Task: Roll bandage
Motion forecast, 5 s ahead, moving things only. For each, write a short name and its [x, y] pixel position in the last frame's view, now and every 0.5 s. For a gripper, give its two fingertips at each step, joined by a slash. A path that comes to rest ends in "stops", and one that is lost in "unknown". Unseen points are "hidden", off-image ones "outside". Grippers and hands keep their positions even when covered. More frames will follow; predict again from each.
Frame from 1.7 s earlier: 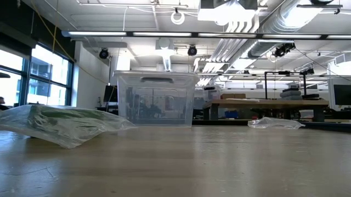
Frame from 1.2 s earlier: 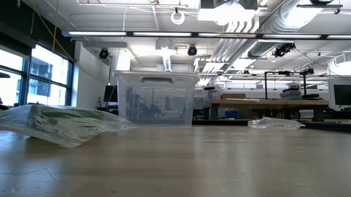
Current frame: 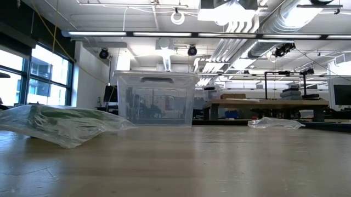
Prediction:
green bandage roll: hidden hidden hidden hidden hidden hidden hidden [204, 95] [227, 130] stops
clear zipper bag: [275, 123] [275, 123] [275, 123] [275, 123] [275, 123] [275, 123] [275, 123] [275, 123] [275, 123] [275, 123] [290, 124]
robot's left gripper: outside outside outside outside outside outside outside outside [138, 38]/[146, 24] [149, 120]/[152, 120] [175, 117]/[179, 116]
robot's right gripper: outside outside outside outside outside outside outside [220, 118]/[216, 117] [264, 111]/[244, 112] [261, 104]/[260, 103] [262, 122]/[268, 121]

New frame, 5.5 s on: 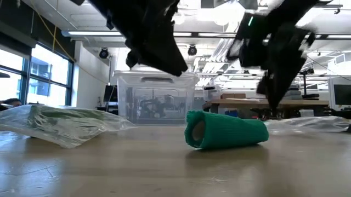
clear zipper bag: [306, 125] [304, 126] [304, 127] [276, 112] [234, 68] [230, 40] [216, 53] [201, 65] [195, 69] stops
robot's left gripper: [181, 76]/[185, 72] [191, 68]/[196, 64] [192, 63]/[197, 58] [191, 63]/[196, 58] [200, 6]/[206, 2] outside outside [210, 7]/[210, 7] [201, 19]/[201, 19] [202, 16]/[202, 16] [202, 16]/[202, 16]
robot's right gripper: [278, 99]/[273, 109] [258, 99]/[260, 103] [265, 116]/[267, 126] [251, 118]/[251, 119] [230, 22]/[230, 22] outside outside outside/[236, 0] outside/[230, 8] [223, 15]/[220, 17] [221, 10]/[217, 15]

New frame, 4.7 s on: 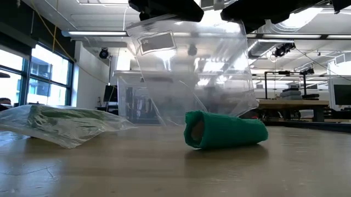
clear zipper bag: [194, 70] [192, 67] [191, 64] [192, 62] [201, 60] [223, 51] [237, 42] stops
robot's left gripper: [202, 16]/[202, 16] [202, 17]/[202, 17] [205, 11]/[206, 10] outside outside [204, 1]/[205, 1] outside outside outside outside outside
robot's right gripper: [223, 14]/[222, 15] [223, 11]/[219, 14] [225, 9]/[225, 9] [222, 4]/[222, 4] [224, 2]/[224, 2] outside outside outside stops

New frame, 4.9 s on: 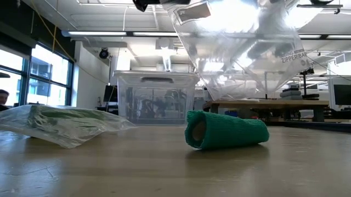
clear zipper bag: [237, 41] [234, 42] [236, 42] [236, 42] [237, 42] [237, 43] [239, 43] [240, 44] [222, 45] [210, 61] [199, 78]
robot's left gripper: outside outside [176, 9]/[176, 5] outside outside outside outside [209, 2]/outside [206, 12]/[207, 4] [185, 44]/[185, 44] [165, 52]/[165, 52]
robot's right gripper: outside outside outside outside outside outside outside outside outside outside [231, 7]/[222, 11]

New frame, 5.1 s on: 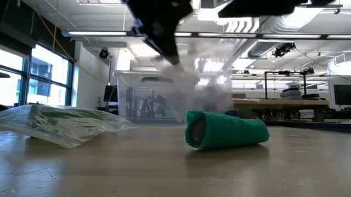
green bandage roll: [226, 130] [226, 130] [226, 130] [226, 130] [226, 130] [226, 130] [226, 130] [224, 130] [231, 108] [244, 80] [249, 77]
clear zipper bag: [196, 81] [212, 92] [218, 92] [217, 89] [211, 89] [191, 91] [176, 93] [161, 96] [163, 102] [180, 108] [204, 106]
robot's left gripper: [176, 63]/[176, 63] [207, 76]/[207, 76] [208, 78]/[208, 78] [204, 58]/[204, 58] [175, 71]/[175, 71] [158, 77]/[158, 77] [157, 81]/[157, 81] [139, 83]/[139, 83] [137, 87]/[137, 87] [170, 119]/[170, 119] [194, 104]/[194, 104]
robot's right gripper: [228, 12]/[219, 14] [229, 78]/[223, 69] [234, 75]/[223, 66] [255, 85]/[236, 82] [261, 46]/[235, 49] [222, 26]/[210, 31] [285, 67]/[254, 72] [257, 121]/[232, 119] [249, 130]/[238, 129] [266, 82]/[264, 82] [271, 90]/[269, 91]

